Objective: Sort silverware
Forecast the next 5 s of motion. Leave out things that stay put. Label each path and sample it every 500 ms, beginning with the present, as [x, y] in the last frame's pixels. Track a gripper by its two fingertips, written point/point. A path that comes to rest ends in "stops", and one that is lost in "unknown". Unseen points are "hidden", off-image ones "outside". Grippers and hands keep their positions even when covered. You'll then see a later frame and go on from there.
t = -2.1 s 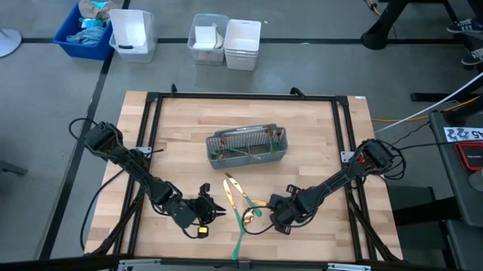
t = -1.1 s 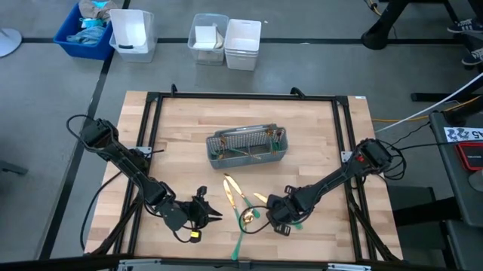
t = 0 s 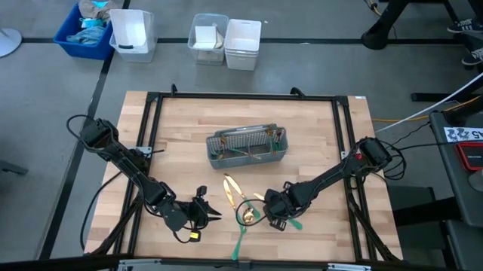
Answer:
gold knife with green handle: [278, 211] [279, 209] [279, 208] [280, 208] [279, 207] [277, 204] stops
robot's right gripper: [277, 212]/[280, 206] [278, 209]/[281, 204] [280, 209]/[281, 206] [279, 209]/[281, 207] [279, 208]/[279, 206] [277, 206]/[278, 204] [271, 202]/[272, 200] [282, 199]/[283, 198] [277, 203]/[281, 198] stops

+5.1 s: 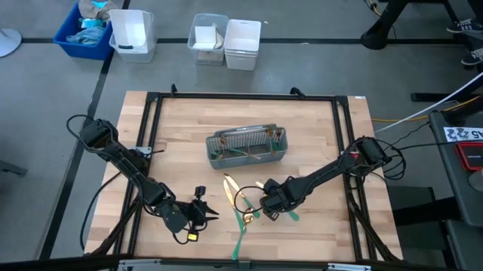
gold knife with green handle: [277, 201] [276, 201] [276, 200] [269, 201] [265, 201] stops
robot's left gripper: [219, 215]/[219, 218] [219, 215]/[218, 218] [218, 214]/[218, 217] [213, 210]/[213, 212] [207, 203]/[207, 205] [206, 201]/[205, 204] [206, 201]/[205, 204] stops
robot's right gripper: [277, 203]/[279, 200] [278, 202]/[278, 201] [276, 201]/[277, 200] [268, 203]/[269, 201] [261, 198]/[261, 198] [263, 203]/[266, 198] stops

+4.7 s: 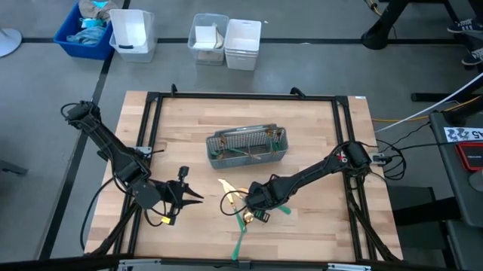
robot's left gripper: [203, 198]/[203, 201] [203, 198]/[203, 201] [203, 198]/[203, 201] [214, 198]/[214, 200] [230, 206]/[230, 208] [234, 206]/[234, 206] [242, 193]/[242, 194] [245, 191]/[244, 193] [245, 191]/[243, 196] stops

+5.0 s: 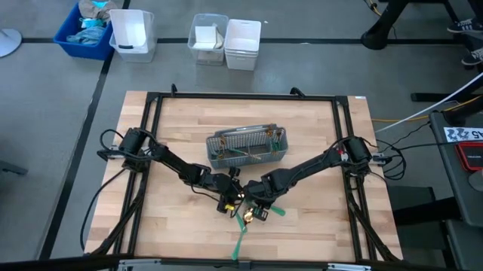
gold knife with green handle: [259, 201] [259, 201] [258, 201] [257, 202] [255, 202] [253, 203] [251, 203] [247, 198] [241, 189] [234, 180] [228, 167]
robot's left gripper: [246, 193]/[244, 199] [243, 198]/[241, 204] [244, 198]/[242, 204] [245, 197]/[243, 204] [245, 200]/[242, 206] [242, 194]/[240, 200] [224, 190]/[222, 197] [211, 183]/[209, 191] [202, 181]/[202, 189] [194, 184]/[193, 192] [192, 185]/[190, 193]
robot's right gripper: [261, 203]/[261, 202] [261, 204]/[261, 202] [261, 204]/[261, 203] [259, 205]/[260, 204] [257, 204]/[258, 203] [256, 204]/[257, 203] [254, 205]/[254, 204] [249, 199]/[250, 198] [247, 197]/[247, 196] [234, 190]/[234, 188] [224, 169]/[224, 167]

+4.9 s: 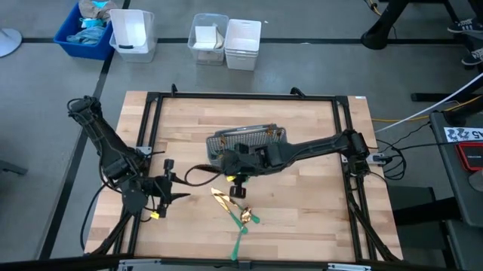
gold knife with green handle: [229, 172] [226, 151] [226, 145] [230, 150] [231, 152] stops
robot's left gripper: [192, 185]/[190, 193] [192, 185]/[190, 193] [191, 184]/[190, 192] [191, 184]/[190, 192] [191, 184]/[190, 192] [194, 183]/[193, 191] [222, 200]/[221, 208] [245, 204]/[244, 211] [248, 208]/[248, 214] stops
robot's right gripper: [226, 174]/[226, 173] [222, 143]/[222, 142] [224, 144]/[225, 142] [227, 146]/[228, 143] [230, 148]/[232, 142] [236, 187]/[237, 181] [257, 206]/[257, 199] [271, 215]/[270, 207] [271, 216]/[271, 208] [270, 215]/[270, 208] [270, 211]/[270, 203]

